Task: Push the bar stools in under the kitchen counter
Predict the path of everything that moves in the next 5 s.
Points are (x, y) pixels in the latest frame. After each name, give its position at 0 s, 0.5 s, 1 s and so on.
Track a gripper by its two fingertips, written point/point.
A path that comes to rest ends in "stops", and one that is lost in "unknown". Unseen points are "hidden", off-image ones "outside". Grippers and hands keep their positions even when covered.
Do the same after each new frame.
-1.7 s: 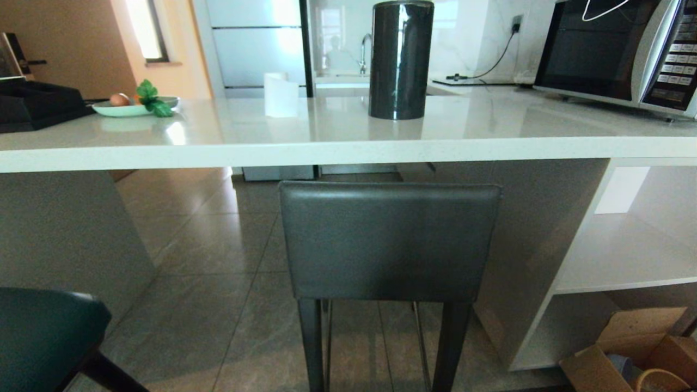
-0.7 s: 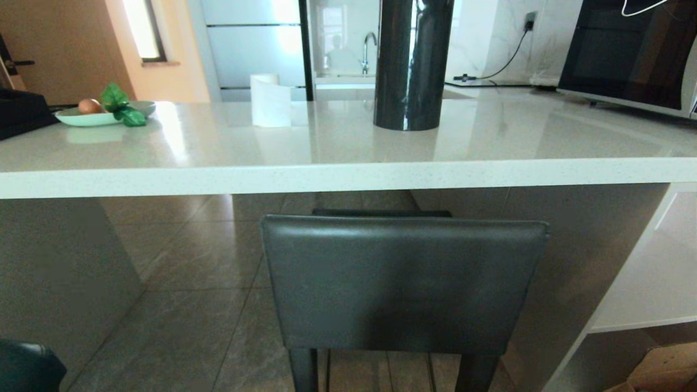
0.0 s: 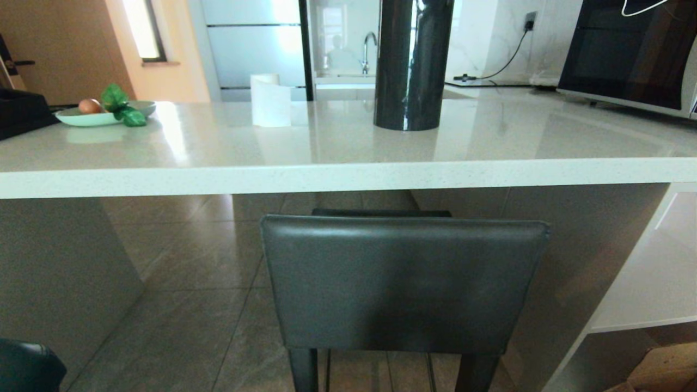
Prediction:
robot's left gripper: outside outside outside outside outside (107, 361)/outside (216, 289)/(225, 340) (206, 286)/(198, 331) (208, 284)/(197, 328) (229, 278)/(226, 312) (262, 272)/(260, 304)
robot's right gripper: outside outside outside outside outside outside (639, 344)/(638, 342) (650, 249)/(650, 248) (687, 265)/(686, 264) (647, 306)/(645, 305) (610, 276)/(609, 275)

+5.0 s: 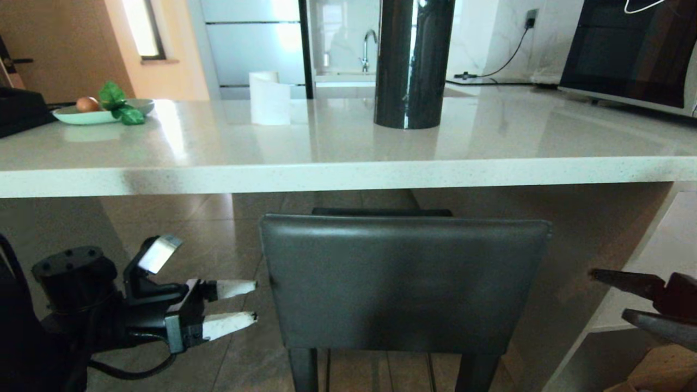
dark gray leather bar stool: (402, 305) (402, 305) (402, 305) (402, 305) (404, 305) (408, 307) (413, 311) (418, 314) (413, 313) (410, 312) (408, 306)
robot's left gripper: (262, 272)/(260, 304) (266, 263)/(265, 289) (254, 253)/(250, 281) (266, 240)/(264, 271) (282, 236)/(281, 266) (299, 246)/(295, 281) (292, 264)/(287, 303) (289, 274)/(282, 319) (309, 269)/(307, 314) (311, 261)/(312, 306) (313, 261)/(314, 306)
robot's right gripper: (610, 276)/(609, 275) (554, 284)/(553, 283) (538, 275)/(537, 274) (527, 265)/(526, 264) (506, 259)/(506, 258) (495, 271)/(495, 270) (498, 276)/(497, 275) (496, 276)/(495, 275) (489, 278)/(489, 276) (485, 277)/(484, 275) (484, 276)/(483, 275)

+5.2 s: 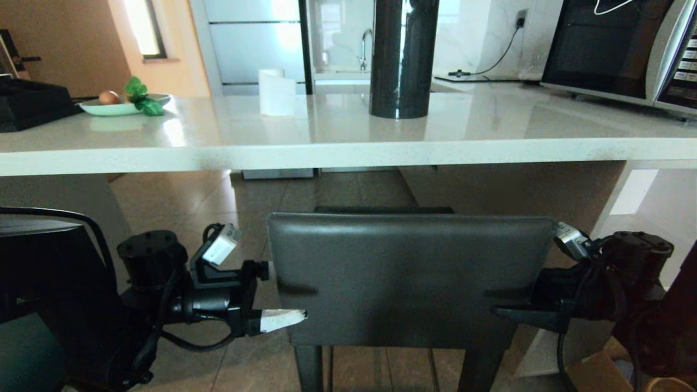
dark gray leather bar stool: (407, 302) (406, 301) (406, 301) (405, 302) (405, 303) (402, 302) (397, 297) (392, 292) stops
robot's left gripper: (313, 261)/(314, 307) (313, 261)/(315, 307) (315, 262)/(315, 309) (313, 262)/(314, 309) (307, 256)/(309, 301) (313, 255)/(316, 299) (316, 249)/(322, 286) (318, 249)/(323, 285) (321, 247)/(325, 286) (299, 247)/(304, 282) (271, 258)/(279, 289)
robot's right gripper: (484, 277)/(483, 276) (483, 276)/(483, 275) (483, 276)/(483, 275) (481, 277)/(480, 276) (483, 275)/(482, 274) (477, 264)/(476, 263) (462, 250)/(461, 249) (459, 246)/(459, 246) (461, 246)/(460, 246) (476, 256)/(475, 254) (516, 252)/(515, 251)

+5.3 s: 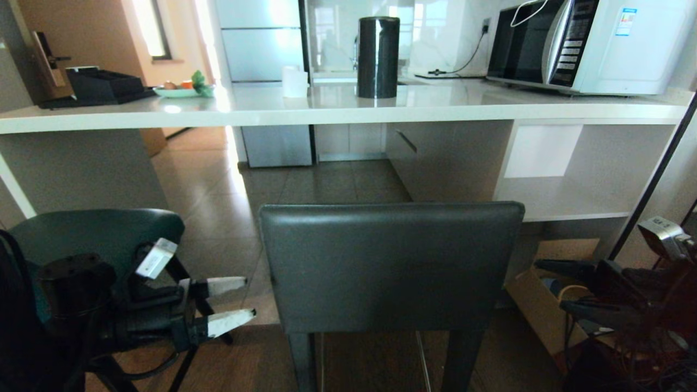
robot's left gripper: (253, 269)/(261, 301) (216, 282)/(210, 347) (108, 324)/outside outside outside outside outside outside outside stops
robot's right gripper: (550, 268)/(549, 267) (610, 304)/(609, 302) outside outside outside outside outside outside outside outside outside

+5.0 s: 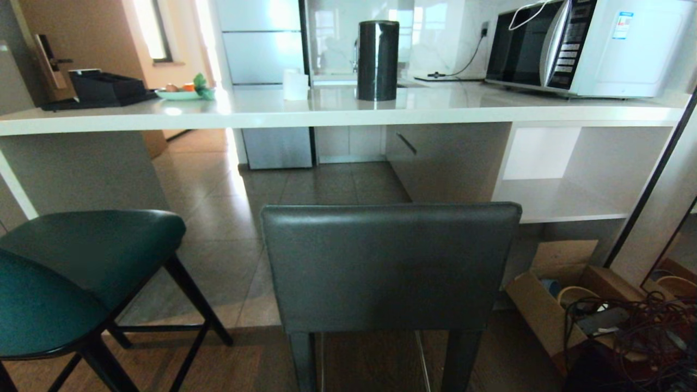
dark gray leather bar stool: (390, 289) (390, 289) (390, 289) (390, 289) (390, 289) (390, 289) (390, 289) (389, 288) (387, 283) (383, 275) (416, 272)

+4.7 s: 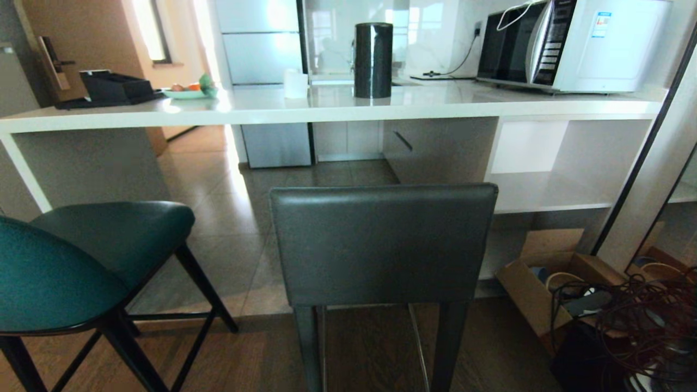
dark gray leather bar stool: (382, 272) (432, 272) (478, 272) (517, 273) (550, 273) (571, 274) (587, 275) (599, 277) stops

